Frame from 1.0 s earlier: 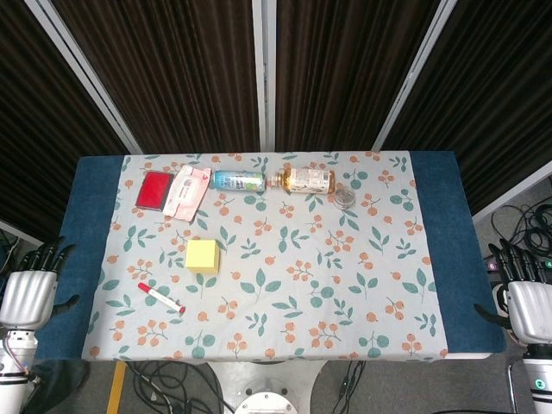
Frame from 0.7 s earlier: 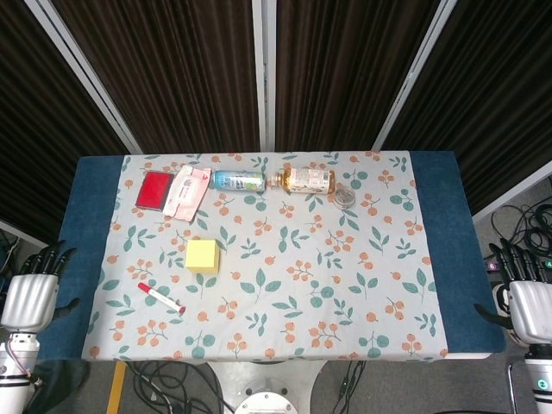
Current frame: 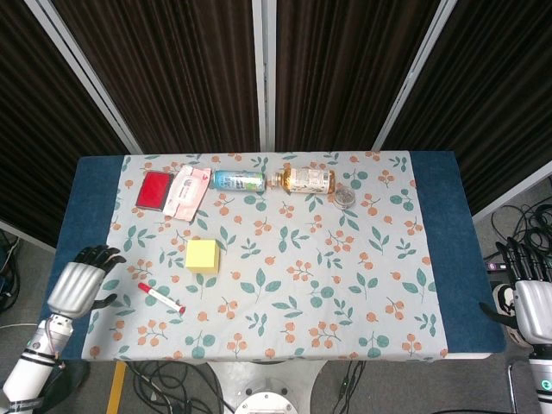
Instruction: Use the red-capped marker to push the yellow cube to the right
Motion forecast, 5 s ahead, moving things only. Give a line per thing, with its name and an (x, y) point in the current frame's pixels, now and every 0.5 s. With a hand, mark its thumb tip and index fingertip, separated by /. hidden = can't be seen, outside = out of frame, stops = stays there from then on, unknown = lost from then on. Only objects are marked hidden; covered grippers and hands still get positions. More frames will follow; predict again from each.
red-capped white marker: (161, 298) (161, 298) (161, 298) (161, 298) (161, 298) (163, 298) (157, 283) (154, 263) (175, 257) (208, 255) (211, 252)
yellow cube: (203, 256) (203, 256) (203, 256) (203, 256) (203, 256) (203, 256) (203, 256) (203, 256) (215, 256) (247, 254) (255, 253)
left robot hand: (116, 296)/(125, 260) (143, 309)/(160, 281) (154, 301)/(165, 283) (155, 300)/(166, 284) (156, 299)/(166, 285) (157, 300)/(164, 287) (151, 286)/(156, 273) (149, 266)/(152, 253) (171, 260)/(175, 248) (204, 258)/(209, 246) (207, 255)/(211, 242)
right robot hand: (480, 304)/(497, 243) (480, 304)/(498, 243) (480, 304)/(498, 244) (480, 304)/(496, 245) (479, 304)/(497, 245) (479, 305)/(497, 246) (482, 305)/(501, 244) (488, 305)/(509, 244) (491, 307)/(513, 247) (487, 309)/(508, 249) (479, 308)/(493, 248)

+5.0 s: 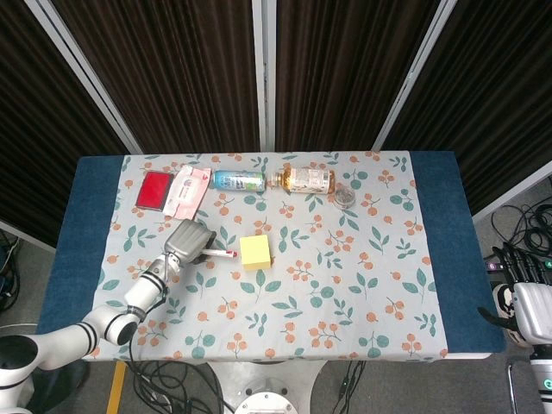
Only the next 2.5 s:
red-capped white marker: (211, 252) (226, 253) (251, 247) (270, 249) (246, 245) (207, 258)
yellow cube: (255, 253) (264, 252) (290, 249) (314, 252) stops
left robot hand: (207, 255)/(211, 242) (221, 256)/(226, 244) (245, 250)/(252, 238) (264, 252)/(272, 239) (239, 248)/(246, 233) (199, 259)/(210, 234)

